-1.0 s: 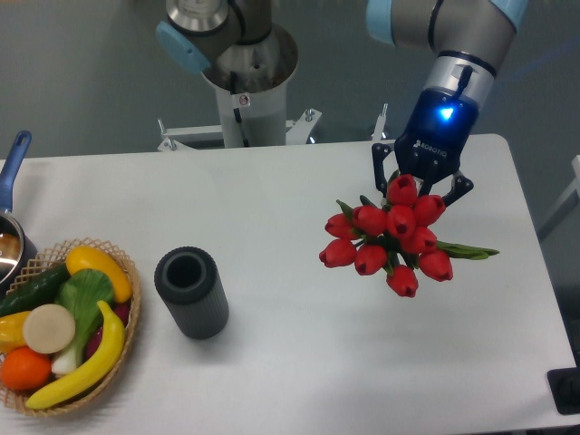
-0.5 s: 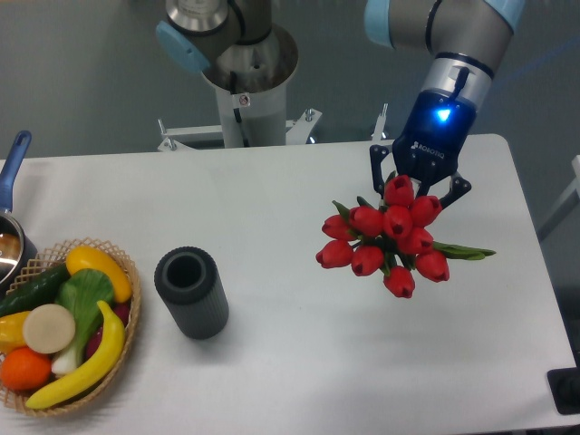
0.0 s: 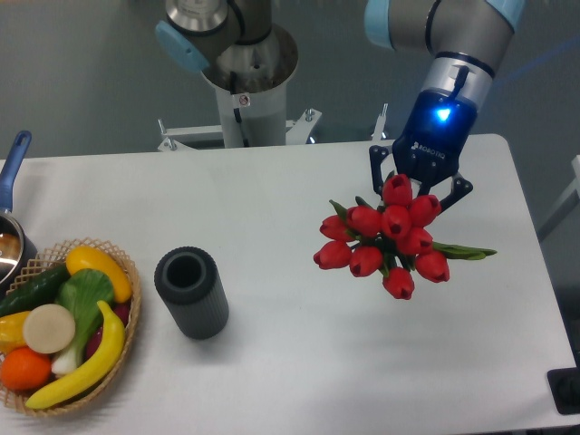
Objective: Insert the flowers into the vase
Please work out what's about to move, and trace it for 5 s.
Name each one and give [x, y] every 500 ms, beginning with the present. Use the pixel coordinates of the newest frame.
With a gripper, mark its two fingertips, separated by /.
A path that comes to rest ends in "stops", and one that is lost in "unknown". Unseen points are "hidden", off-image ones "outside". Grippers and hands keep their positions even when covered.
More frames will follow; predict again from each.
red tulip bouquet: [388, 237] [325, 237] [234, 202] [148, 173] [110, 180] [107, 199] [111, 215] [126, 238] [151, 254] [162, 258] [173, 263]
gripper: [401, 239]/[380, 230] [366, 265]/[345, 254] [269, 240]/[251, 224] [164, 209]/[151, 190] [142, 217]/[131, 197] [144, 240]/[133, 220] [145, 245]/[134, 226] [155, 260]/[145, 241] [173, 269]/[162, 251] [183, 281]/[172, 263] [201, 291]/[183, 263]

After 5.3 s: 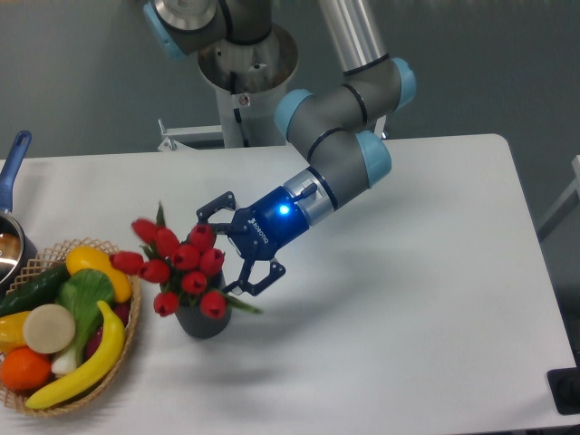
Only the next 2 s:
gripper: [214, 295]/[184, 252] [219, 289]/[185, 240] [236, 279]/[197, 237] [342, 226]/[293, 205] [445, 164]/[386, 156]

